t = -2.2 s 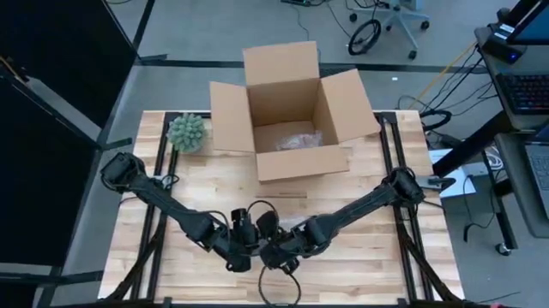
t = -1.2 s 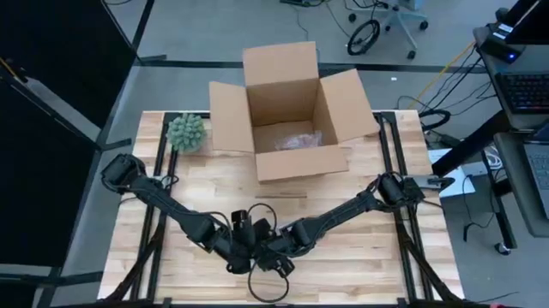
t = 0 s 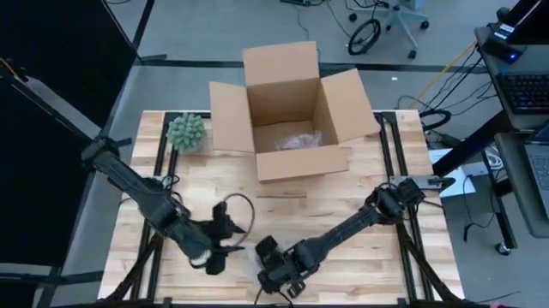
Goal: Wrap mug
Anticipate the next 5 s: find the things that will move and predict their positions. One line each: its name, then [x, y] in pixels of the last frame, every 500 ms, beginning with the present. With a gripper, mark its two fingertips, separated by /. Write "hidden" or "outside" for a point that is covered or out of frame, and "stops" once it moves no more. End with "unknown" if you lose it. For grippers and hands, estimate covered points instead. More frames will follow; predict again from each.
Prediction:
pink mug: [271, 258] [264, 219] [265, 126] [280, 101] hidden hidden hidden [272, 134] stops
clear bubble wrap sheet: [276, 258] [261, 219] [265, 126] [290, 110] [285, 136] stops
left gripper: [244, 248]/[246, 232] [226, 217]/[225, 201] [224, 209]/[221, 194] [227, 205]/[223, 190] [231, 210]/[226, 195] [231, 215]/[228, 199] [232, 216]/[228, 201] [232, 215]/[229, 202] [231, 213]/[229, 205] stops
right gripper: [269, 261]/[266, 256] [265, 226]/[263, 220] [269, 140]/[270, 133] [276, 114]/[275, 109] [267, 141]/[266, 135] [267, 143]/[265, 132] [268, 133]/[271, 119] [282, 141]/[285, 127] [310, 193]/[309, 184] [322, 223]/[324, 217] [325, 197]/[325, 196]

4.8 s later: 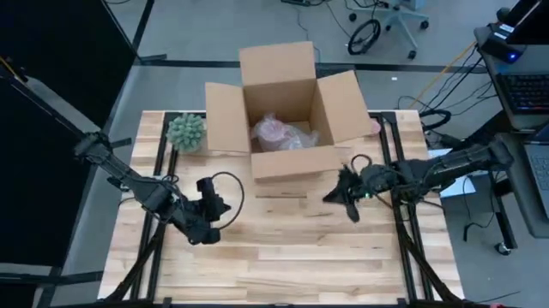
left gripper: [232, 209]/[231, 206] [229, 208]/[229, 206] [227, 209]/[227, 207] [223, 211]/[223, 210] [219, 208]/[219, 206] [213, 194]/[213, 193] [217, 186]/[217, 184] stops
right gripper: [323, 201]/[323, 199] [328, 192]/[328, 190] [335, 184]/[335, 183] [344, 179]/[344, 177] stops

